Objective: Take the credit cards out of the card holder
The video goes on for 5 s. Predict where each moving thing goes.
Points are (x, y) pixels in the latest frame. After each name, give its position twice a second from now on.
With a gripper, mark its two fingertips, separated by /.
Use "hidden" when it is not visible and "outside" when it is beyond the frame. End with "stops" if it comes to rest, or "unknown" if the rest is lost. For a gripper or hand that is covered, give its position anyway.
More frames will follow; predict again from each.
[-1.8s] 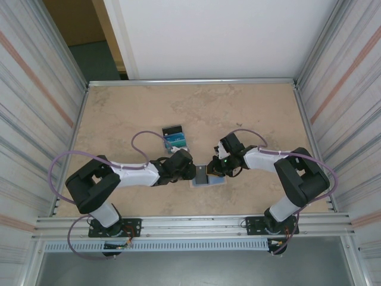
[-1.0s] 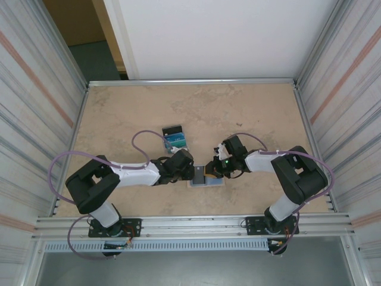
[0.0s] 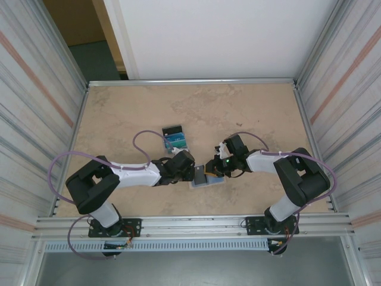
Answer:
black credit card: (201, 175) (201, 174) (202, 174) (203, 174) (205, 173) (205, 173) (206, 173) (208, 172) (207, 172) (207, 172) (210, 172)
robot's left gripper: (187, 172)/(193, 172) (187, 172)/(192, 172) (187, 173)/(191, 173) (187, 173)/(190, 173) (186, 170)/(192, 171) (188, 165)/(201, 169) (187, 170)/(198, 173) stops
robot's right gripper: (204, 171)/(205, 172) (204, 171)/(204, 171) (206, 169)/(206, 169) (209, 170)/(209, 170) (211, 170)/(211, 170) (210, 170)/(210, 170) (211, 170)/(211, 170) (211, 169)/(213, 169) (209, 168)/(212, 169) (208, 168)/(209, 169) (214, 167)/(214, 168)

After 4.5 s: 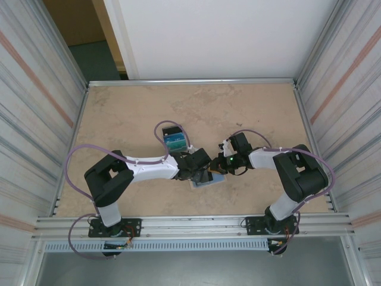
black credit card: (207, 172) (210, 172) (217, 172) (218, 164) (212, 164) (206, 164) (201, 164) (193, 152) (185, 140) (189, 139) (193, 142)
robot's left gripper: (187, 170)/(199, 173) (187, 169)/(199, 173) (187, 166)/(198, 172) (187, 156)/(199, 161) (187, 146)/(197, 157) (194, 157)/(196, 164) (196, 163)/(196, 163) (186, 150)/(186, 150) (178, 142)/(178, 142) (186, 143)/(186, 143) (185, 143)/(189, 150)
robot's right gripper: (208, 168)/(209, 169) (214, 167)/(214, 168) (219, 166)/(220, 166) (221, 159)/(221, 159) (209, 153)/(209, 153) (201, 157)/(201, 157) (201, 160)/(203, 158) (207, 143)/(215, 137) (201, 142)/(207, 137) (193, 144)/(195, 140) (195, 145)/(195, 144)

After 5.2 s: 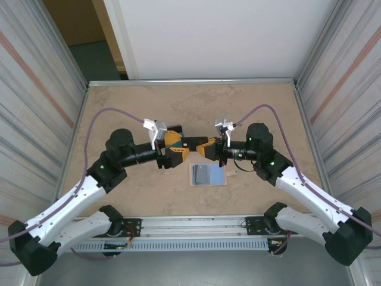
black credit card: (195, 144) (198, 153) (198, 150) (179, 134) (168, 125) (170, 126) stops
robot's left gripper: (181, 137)/(188, 151) (190, 140)/(194, 153) (196, 149)/(196, 149) (172, 128)/(172, 129) (169, 126)/(169, 126) (173, 124)/(173, 124) (173, 126)/(173, 126) (174, 127)/(174, 128) (169, 115)/(172, 122) (158, 119)/(174, 137) (130, 137)/(152, 138)
robot's right gripper: (197, 146)/(197, 146) (199, 155)/(199, 155) (199, 158)/(202, 150) (202, 149)/(216, 137) (209, 140)/(227, 131) (211, 139)/(229, 130) (211, 139)/(229, 131) (217, 134)/(236, 129) (220, 133)/(239, 131) (210, 150)/(224, 148) (198, 169)/(208, 167)

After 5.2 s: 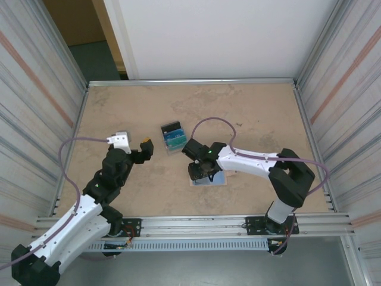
open card holder with blue sleeves: (208, 174) (208, 174) (208, 174) (208, 174) (199, 181) stops
black credit card: (201, 175) (201, 175) (201, 175) (201, 175) (192, 182) (192, 182) (192, 182) (192, 182) (192, 182) (194, 181) (195, 181)
robot's left gripper: (125, 140)/(147, 139) (127, 142)/(149, 140) (129, 142)/(150, 140) (130, 141)/(151, 140) (135, 138)/(157, 139) (139, 135)/(161, 138) (150, 143)/(172, 151) (165, 155)/(184, 166) (169, 164)/(187, 174) (167, 167)/(186, 176) (170, 167)/(188, 177)
robot's right gripper: (194, 173)/(203, 170) (194, 176)/(204, 173) (196, 176)/(204, 175) (200, 176)/(201, 176) (196, 179)/(196, 179) (202, 178)/(205, 177) (213, 175)/(216, 174) (216, 168)/(219, 168) (203, 169)/(207, 170) (199, 173)/(203, 174) (198, 176)/(200, 177)

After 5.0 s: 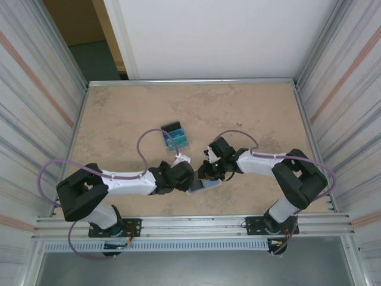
black credit card: (195, 181) (196, 181) (195, 181) (195, 181) (195, 181) (196, 180) (198, 179) (200, 178) (201, 177) (202, 177) (204, 176)
robot's left gripper: (169, 167)/(188, 177) (170, 166)/(188, 177) (170, 166)/(188, 177) (170, 166)/(188, 176) (169, 165)/(187, 176) (170, 165)/(188, 176) (170, 165)/(188, 176) (173, 161)/(189, 173) (174, 157)/(191, 170) (180, 160)/(196, 174) (181, 160)/(196, 174)
robot's right gripper: (198, 176)/(200, 177) (200, 177)/(202, 177) (200, 178)/(201, 179) (198, 178)/(200, 178) (199, 178)/(199, 178) (202, 176)/(202, 176) (204, 176)/(204, 176) (206, 175)/(206, 175) (206, 173)/(206, 173) stops

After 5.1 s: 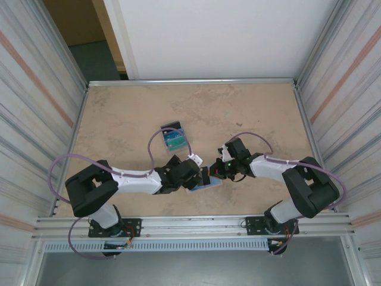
black credit card: (204, 176) (204, 176) (202, 175) (208, 171) (211, 166) (205, 161) (196, 163) (195, 165) (188, 155) (183, 139) (190, 136)
robot's left gripper: (181, 160)/(196, 174) (181, 160)/(196, 175) (181, 160)/(197, 175) (180, 160)/(196, 174) (176, 149)/(195, 161) (173, 135)/(188, 151) (186, 151)/(190, 168) (191, 164)/(191, 164) (185, 155)/(185, 155) (180, 142)/(180, 142) (186, 139)/(186, 139)
robot's right gripper: (209, 173)/(209, 173) (206, 172)/(208, 173) (204, 173)/(204, 173) (211, 172)/(211, 172) (215, 163)/(215, 163) (207, 159)/(207, 159) (198, 160)/(198, 160) (197, 163)/(197, 163) (201, 150)/(215, 138) (213, 137)/(228, 132) (201, 139)/(209, 134)

